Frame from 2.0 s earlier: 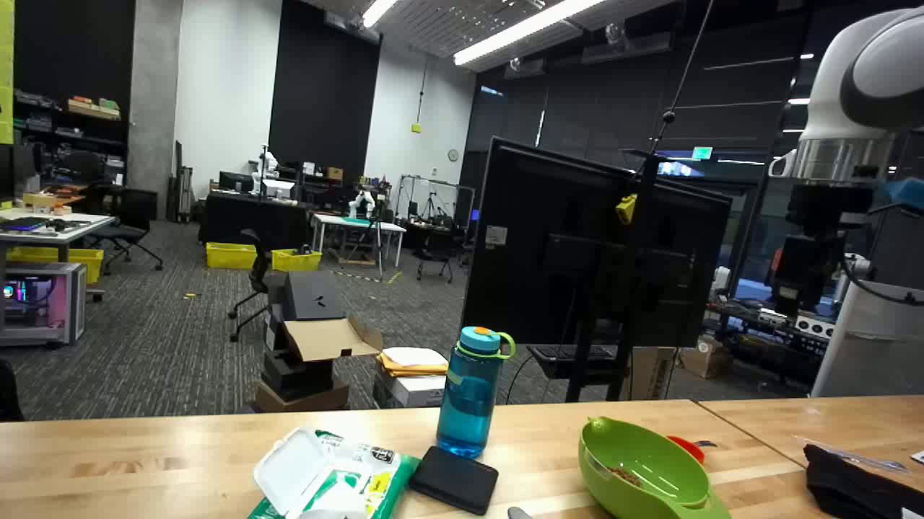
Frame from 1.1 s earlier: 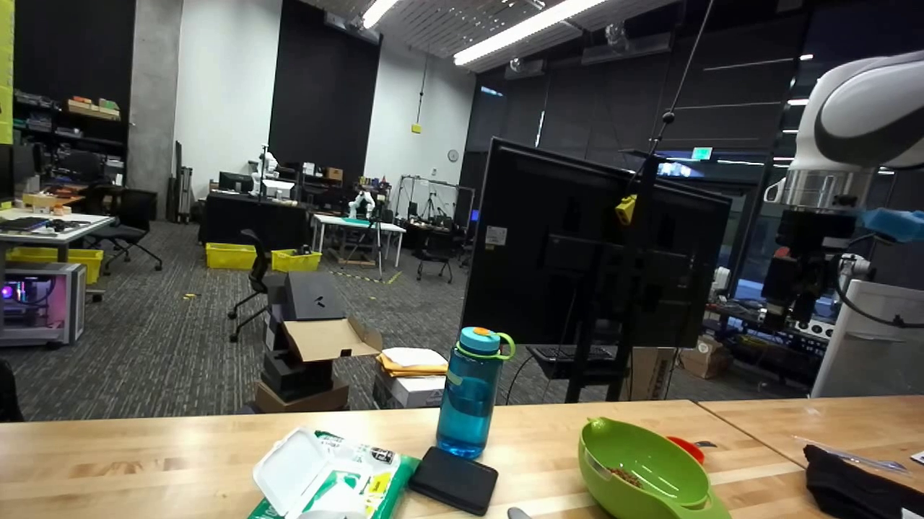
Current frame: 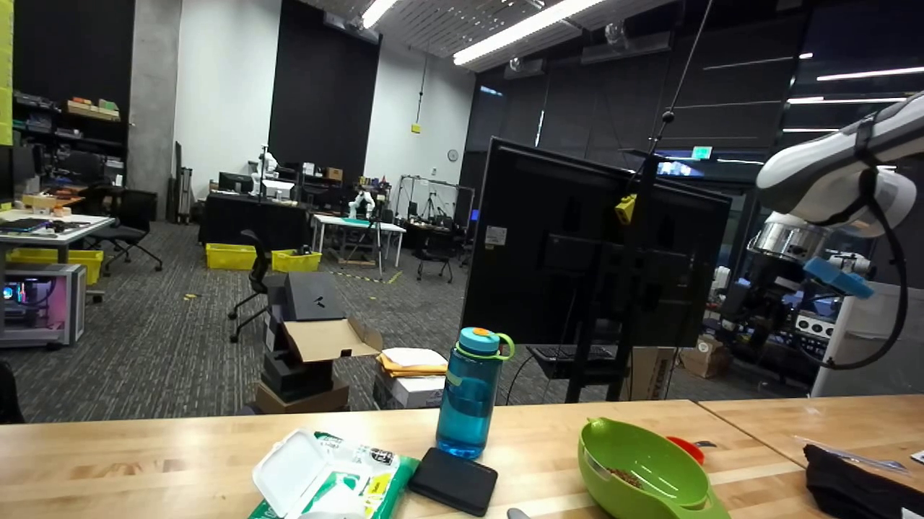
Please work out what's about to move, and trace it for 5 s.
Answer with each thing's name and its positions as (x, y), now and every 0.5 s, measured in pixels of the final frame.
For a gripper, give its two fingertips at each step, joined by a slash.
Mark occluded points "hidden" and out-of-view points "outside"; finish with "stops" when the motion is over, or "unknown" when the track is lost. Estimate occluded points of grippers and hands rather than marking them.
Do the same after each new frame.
gripper: (751, 351)/(725, 345) (747, 365)/(722, 356) (742, 367)/(721, 355) (742, 380)/(723, 367) (747, 401)/(728, 389) (740, 414)/(724, 402) (737, 428)/(720, 417) (736, 445)/(719, 434) (720, 450)/(704, 438) (708, 448)/(693, 436) (707, 452)/(692, 438)

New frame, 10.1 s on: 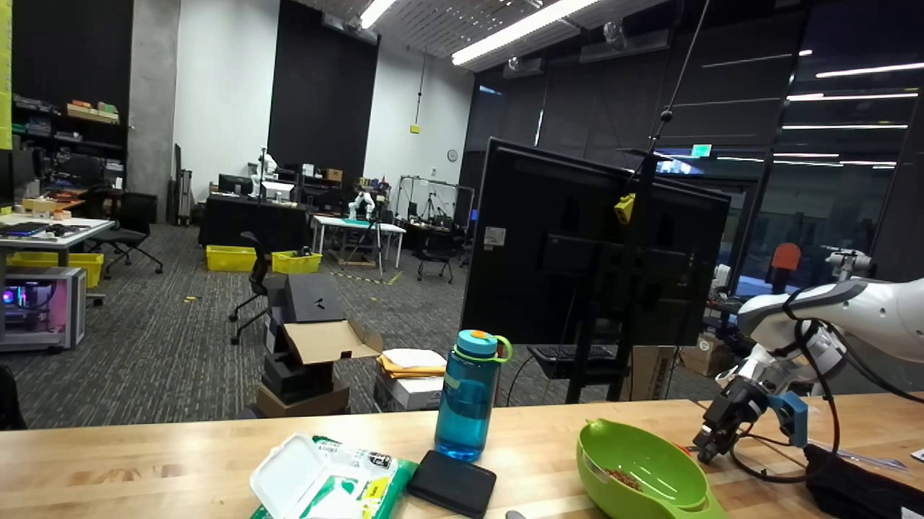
gripper: (701, 462)/(698, 448) (701, 463)/(698, 451) (700, 464)/(698, 454) (699, 462)/(698, 453) (697, 459)/(696, 452) (698, 459)/(697, 452) (693, 459)/(693, 452) (690, 459)/(689, 451) (686, 458)/(686, 450) stops

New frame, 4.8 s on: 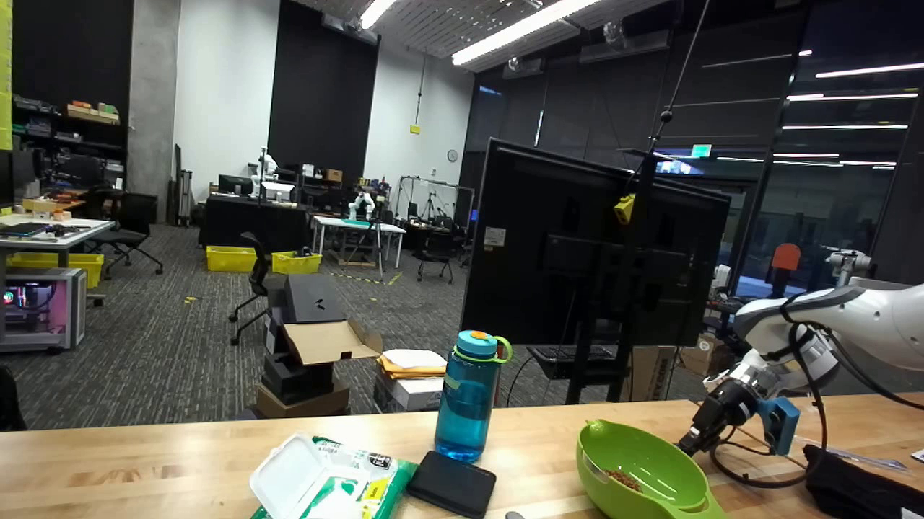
gripper: (684, 455)/(684, 448) (684, 453)/(685, 446) (683, 449)/(684, 442) (682, 448)/(683, 441) (681, 448)/(682, 442) (680, 446)/(680, 445) (685, 455)/(688, 441) (692, 468)/(699, 444) (684, 473)/(693, 448) (683, 477)/(693, 452) (689, 484)/(699, 456)

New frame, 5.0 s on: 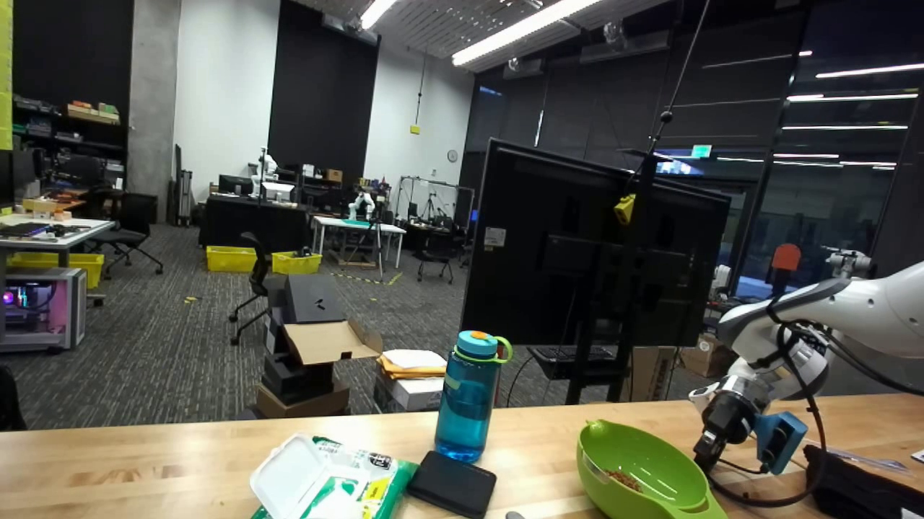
gripper: (689, 484)/(699, 456) (699, 491)/(704, 476) (702, 487)/(703, 487) (701, 495)/(704, 482) (700, 495)/(710, 467) (699, 497)/(710, 466) (698, 499)/(709, 467) (691, 500)/(702, 469) (691, 498)/(696, 485) (695, 494)/(695, 492) (698, 495)/(699, 493)

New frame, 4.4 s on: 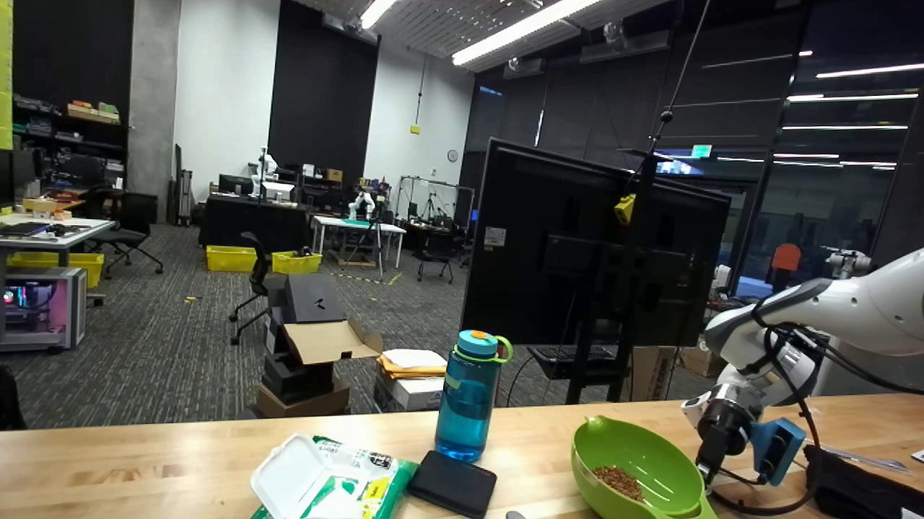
red measuring cup with metal handle: hidden hidden hidden (667, 446) (665, 428) (664, 411) (668, 408) (672, 405) (678, 410) (685, 422) (687, 425)
gripper: (694, 493)/(694, 492) (698, 495)/(698, 493) (698, 492)/(699, 491) (707, 487)/(707, 486) (709, 467)/(710, 466) (707, 446)/(708, 444) (706, 434)/(706, 432) (712, 430)/(713, 429) (741, 444)/(742, 442) (751, 461)/(753, 460) (756, 464)/(757, 463)

